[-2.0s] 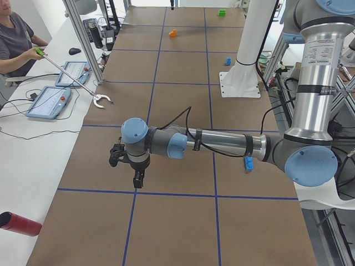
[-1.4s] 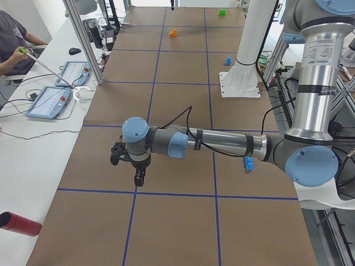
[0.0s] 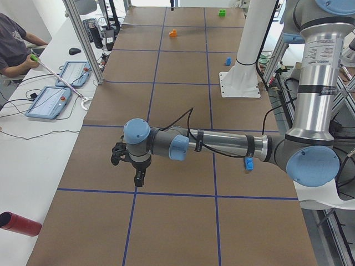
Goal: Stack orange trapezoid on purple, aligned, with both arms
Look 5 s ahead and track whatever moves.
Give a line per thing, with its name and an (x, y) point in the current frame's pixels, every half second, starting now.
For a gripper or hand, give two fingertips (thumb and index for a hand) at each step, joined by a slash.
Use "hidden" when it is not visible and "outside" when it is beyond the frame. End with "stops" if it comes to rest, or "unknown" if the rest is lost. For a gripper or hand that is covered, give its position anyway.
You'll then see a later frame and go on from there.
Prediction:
purple trapezoid block: hidden hidden (168, 150) (168, 150) (168, 150) (168, 150) (166, 145) (164, 136) (166, 115) (168, 93) (170, 83)
green-handled reacher tool: (62, 80) (59, 76) (57, 72) (57, 72) (57, 72) (57, 73) (57, 73) (57, 74) (56, 76) (57, 79) (56, 80)
hand on the left: (37, 58)/(38, 63) (31, 54)/(34, 59) (27, 50)/(29, 56) (27, 50)/(29, 56) (26, 50)/(29, 57) (26, 51)/(29, 57) (25, 51)/(28, 58) (25, 52)/(28, 59) (25, 54)/(29, 61) (27, 56)/(31, 63) (27, 57)/(31, 63)
robot's left gripper: (141, 183)/(146, 165) (143, 180)/(148, 162) (155, 152)/(159, 137) (166, 152)/(171, 139) (169, 155)/(174, 142) (169, 156)/(174, 144) (170, 154)/(172, 146) (169, 146)/(170, 141) (165, 117)/(167, 113) (173, 94)/(173, 90) (173, 83)/(174, 80)

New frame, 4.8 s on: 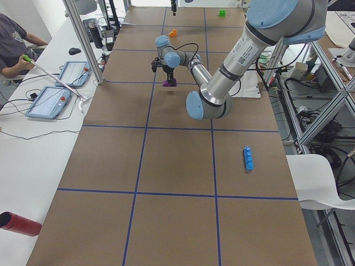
green-handled reacher tool: (58, 80) (55, 79) (53, 75) (53, 69) (53, 63) (50, 55) (47, 46) (45, 63) (44, 79) (53, 80) (61, 80)
hand on the left: (29, 57)/(33, 64) (24, 56)/(29, 63) (20, 56)/(26, 62) (18, 56)/(24, 62) (16, 57)/(23, 62) (14, 52)/(21, 57) (13, 47)/(20, 51) (20, 49)/(23, 55) (26, 52)/(26, 58) (31, 54)/(32, 61) (36, 57)/(38, 63)
robot's left gripper: (173, 86)/(173, 82) (174, 82)/(174, 79) (175, 82)/(175, 79) (175, 83)/(175, 80) (171, 79)/(172, 71) (166, 74)/(167, 65) stops
robot's right gripper: (174, 15)/(173, 11) (175, 16)/(173, 11) (175, 16)/(173, 11) (175, 16)/(173, 12) (174, 20)/(173, 16) (175, 29)/(174, 24) (174, 33)/(174, 28) (174, 35)/(174, 30) (174, 36)/(174, 31) (174, 36)/(174, 32) (174, 36)/(173, 34)

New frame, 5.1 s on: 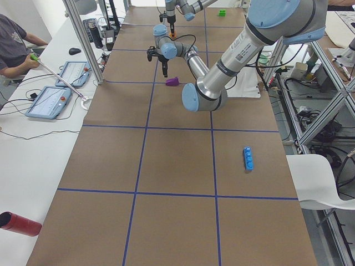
orange trapezoid block: (173, 33) (167, 34) (169, 44) (171, 55) (173, 66) hidden hidden hidden hidden hidden hidden
hand on the left: (36, 57)/(38, 63) (36, 57)/(38, 63) (36, 57)/(38, 63) (36, 57)/(38, 63) (36, 57)/(38, 63) (48, 54)/(51, 59) (62, 50)/(66, 54) (73, 47)/(78, 49) stops
robot's left gripper: (166, 77)/(167, 68) (164, 81)/(165, 71) (163, 96)/(163, 85) (163, 105)/(163, 95) stops
robot's right gripper: (173, 36)/(173, 34) (168, 36)/(168, 35) (167, 53)/(167, 51) (171, 69)/(171, 67) (175, 75)/(174, 72) (175, 77)/(175, 74) (175, 78)/(174, 75) (175, 79)/(175, 76) stops

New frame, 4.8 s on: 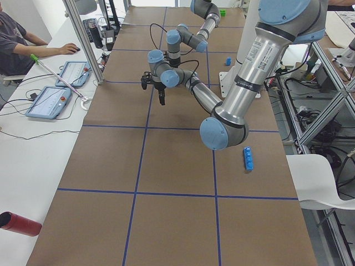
hand on the left: (73, 47)/(79, 49) (72, 47)/(79, 49) (72, 47)/(78, 49) (72, 47)/(78, 49) (72, 47)/(78, 49) (72, 47)/(78, 49) (71, 46)/(77, 48) (70, 45)/(75, 47) (64, 46)/(69, 48) (50, 51)/(54, 56) (38, 55)/(42, 62)
hand on the right: outside outside (81, 26)/(85, 24) (82, 26)/(86, 24) (85, 26)/(89, 23) (87, 26)/(92, 22) (86, 26)/(91, 23) (85, 27)/(90, 24) (84, 27)/(89, 24) outside outside
robot's left gripper: (163, 104)/(163, 94) (163, 104)/(163, 94) (163, 104)/(163, 93) (160, 104)/(161, 93) (156, 119)/(160, 107) (151, 138)/(156, 124) (154, 157)/(159, 142) (153, 165)/(159, 149) (151, 174)/(157, 157) (150, 174)/(155, 156) (149, 173)/(154, 155)
robot's right gripper: (177, 80)/(176, 77) (177, 81)/(176, 78) (175, 80)/(175, 72) (171, 67)/(172, 60) (170, 45)/(171, 39) (173, 23)/(172, 17) (178, 13)/(178, 9) (177, 11)/(177, 6) (173, 8)/(173, 4) stops

